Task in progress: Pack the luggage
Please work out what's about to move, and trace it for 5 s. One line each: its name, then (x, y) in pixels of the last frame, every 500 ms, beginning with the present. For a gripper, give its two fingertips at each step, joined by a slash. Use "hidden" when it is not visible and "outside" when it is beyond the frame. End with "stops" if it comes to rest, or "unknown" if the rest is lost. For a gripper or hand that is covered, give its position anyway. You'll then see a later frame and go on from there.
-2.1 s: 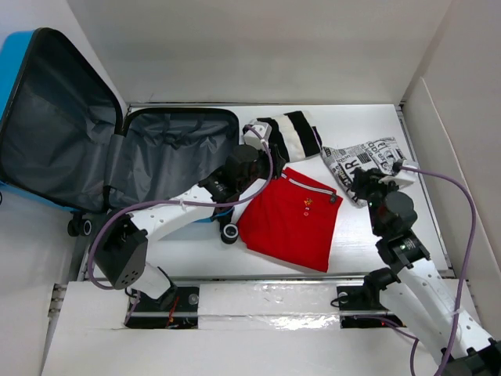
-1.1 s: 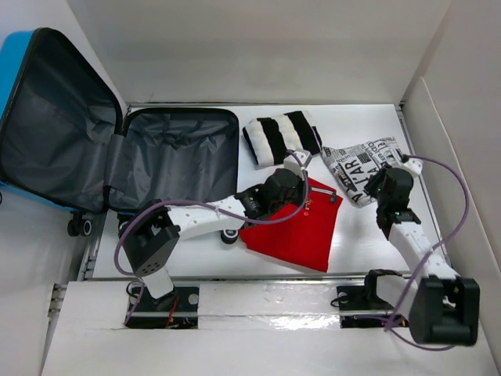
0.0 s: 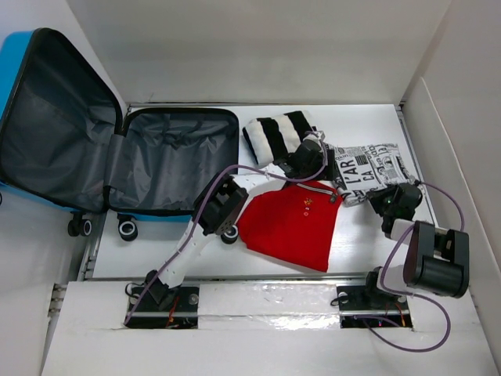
newspaper-print garment: (369, 172) (369, 173) (369, 173) (371, 173) (364, 164) (342, 145) (252, 123) (199, 156) (185, 167) stops
black and white striped garment: (282, 139) (282, 139) (282, 139) (282, 139) (282, 139) (282, 139) (282, 139) (282, 139) (282, 139) (282, 139) (293, 142)
robot's left gripper: (318, 175)/(338, 176) (323, 175)/(340, 172) (329, 173)/(344, 169) (339, 174)/(346, 172) (343, 170)/(346, 170) (340, 128)/(343, 128) (197, 102)/(199, 101) (156, 161)/(158, 159) (139, 172)/(150, 155) (248, 137)/(250, 137) (274, 201)/(280, 203)
robot's right gripper: (368, 191)/(368, 192) (359, 181)/(366, 190) (359, 172)/(368, 178) (352, 161)/(362, 164) (354, 161)/(364, 164) (361, 163)/(370, 166) (358, 164)/(368, 167) (356, 165)/(366, 167) (347, 171)/(347, 171) (324, 150)/(341, 155) (300, 134)/(313, 138)

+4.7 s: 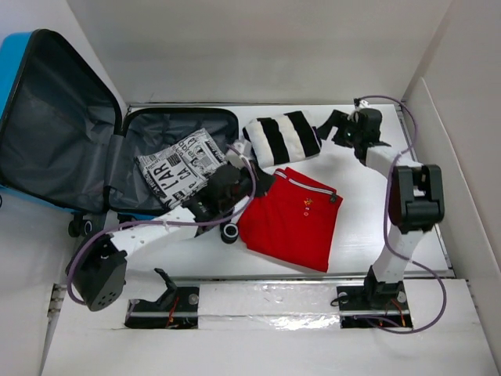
black and white striped garment: (282, 139) (300, 143) (317, 148) (327, 152) (325, 152) (326, 152) (324, 150) (290, 132) (206, 123) (180, 159) (177, 159)
robot's left gripper: (273, 176)/(275, 176) (269, 207)/(277, 209) (304, 189)/(315, 191) (305, 175)/(322, 172) (299, 172)/(320, 164) (304, 164)/(322, 154) (309, 156)/(311, 156) (285, 132)/(288, 132) (176, 113)/(178, 112) (159, 176)/(173, 164) (191, 150)/(194, 148)
robot's right gripper: (316, 131)/(332, 136) (303, 139)/(303, 139) (347, 165)/(347, 165) (343, 156)/(346, 171) (361, 141)/(373, 153) (354, 144)/(370, 153) (348, 140)/(366, 140) (338, 150)/(356, 146) (336, 154)/(353, 152) (335, 155)/(344, 155) (297, 168)/(315, 165)

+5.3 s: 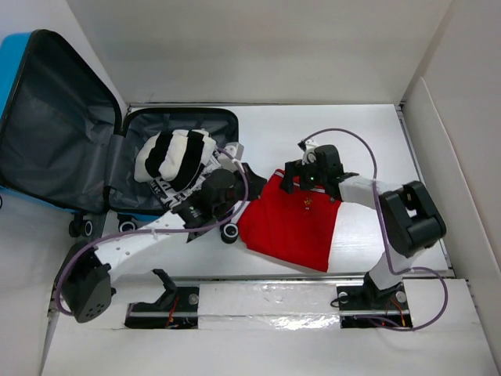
folded red garment: (292, 220) (294, 211) (312, 187) (315, 186) (316, 185) (307, 173) (231, 135) (189, 139) (174, 150) stops
robot's left gripper: (263, 178)/(265, 178) (272, 221)/(273, 221) (279, 205)/(280, 206) (266, 199)/(289, 198) (277, 186)/(297, 183) (285, 176)/(287, 176) (209, 119)/(212, 118) (147, 157)/(151, 154) (125, 166)/(137, 153) (63, 205)/(72, 184) (48, 211)/(61, 184)
robot's right gripper: (280, 185)/(297, 180) (290, 176)/(290, 176) (328, 156)/(333, 158) (331, 135)/(350, 141) (330, 139)/(350, 141) (327, 146)/(348, 145) (330, 151)/(350, 151) (325, 153)/(344, 152) (326, 156)/(326, 156) (312, 162)/(314, 161) (305, 162)/(317, 158)

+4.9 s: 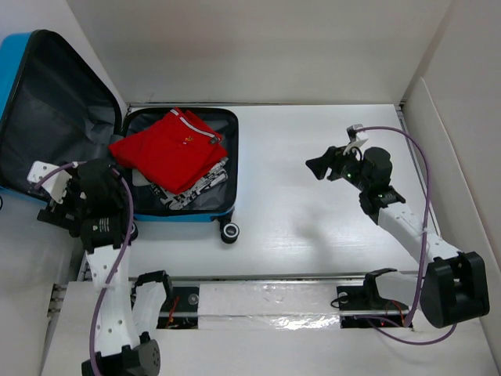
blue fish-print suitcase: (116, 144) (120, 143) (132, 141) (166, 151) (177, 154) (178, 154) (179, 154) (196, 154) (254, 156) (261, 156) (261, 156)
robot's left gripper: (50, 213)/(63, 184) (45, 208)/(57, 187) (73, 178)/(75, 176) (164, 178)/(184, 179) (213, 170)/(235, 173) (97, 127)/(102, 123) (89, 159)/(93, 154) (120, 176)/(122, 173) (202, 194)/(206, 191) (183, 133)/(196, 121) (162, 96)/(175, 85)
robot's right gripper: (306, 161)/(318, 158) (301, 163)/(313, 159) (297, 164)/(310, 160) (297, 165)/(310, 161) (304, 163)/(307, 162) (303, 165)/(303, 165) (300, 167)/(300, 167) (311, 158)/(311, 158) (341, 148)/(350, 148) (351, 152)/(351, 152) (337, 169)/(344, 170)

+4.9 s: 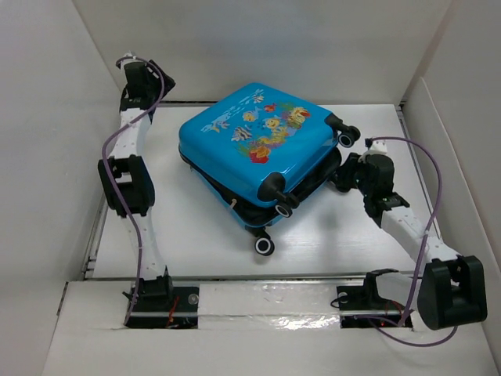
blue fish-print suitcase: (261, 156) (261, 157) (259, 157) (260, 161) (268, 155) (273, 150) stops
robot's left gripper: (161, 93)/(174, 82) (192, 133)/(202, 123) (182, 179)/(190, 169) (205, 219)/(219, 214) (199, 203)/(220, 196) (210, 173)/(219, 169) (213, 200)/(216, 199) (230, 203)/(232, 203) (236, 204)/(238, 204) (253, 209)/(255, 209) (258, 211)/(260, 211)
robot's right gripper: (338, 168)/(346, 169) (330, 173)/(337, 174) (314, 132)/(329, 130) (244, 103)/(260, 93) (284, 99)/(285, 98) (304, 202)/(306, 200) (294, 213)/(300, 209) (289, 213)/(294, 209) (288, 211)/(292, 209) (290, 210)/(290, 210) (277, 229)/(277, 229)

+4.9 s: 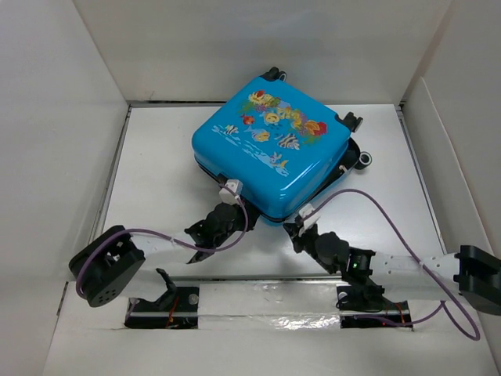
blue fish-print suitcase: (274, 150) (273, 149) (272, 149) (272, 149) (272, 149) (272, 150) (261, 150) stops
robot's left gripper: (257, 210)/(259, 211) (249, 212)/(259, 213) (186, 172)/(199, 162) (169, 125)/(179, 110) (193, 100)/(205, 90) (205, 132)/(213, 122) (192, 160)/(199, 150) (172, 134)/(182, 124) (249, 161)/(250, 161) (259, 213)/(264, 216) (262, 222)/(268, 225)
robot's right gripper: (280, 227)/(280, 227) (258, 223)/(258, 223) (253, 239)/(253, 239) (266, 233)/(270, 230) (342, 183)/(345, 184) (334, 174)/(339, 175) (321, 145)/(326, 145) (328, 157)/(332, 157) (334, 201)/(339, 200) (317, 216)/(323, 214) (318, 203)/(326, 200)

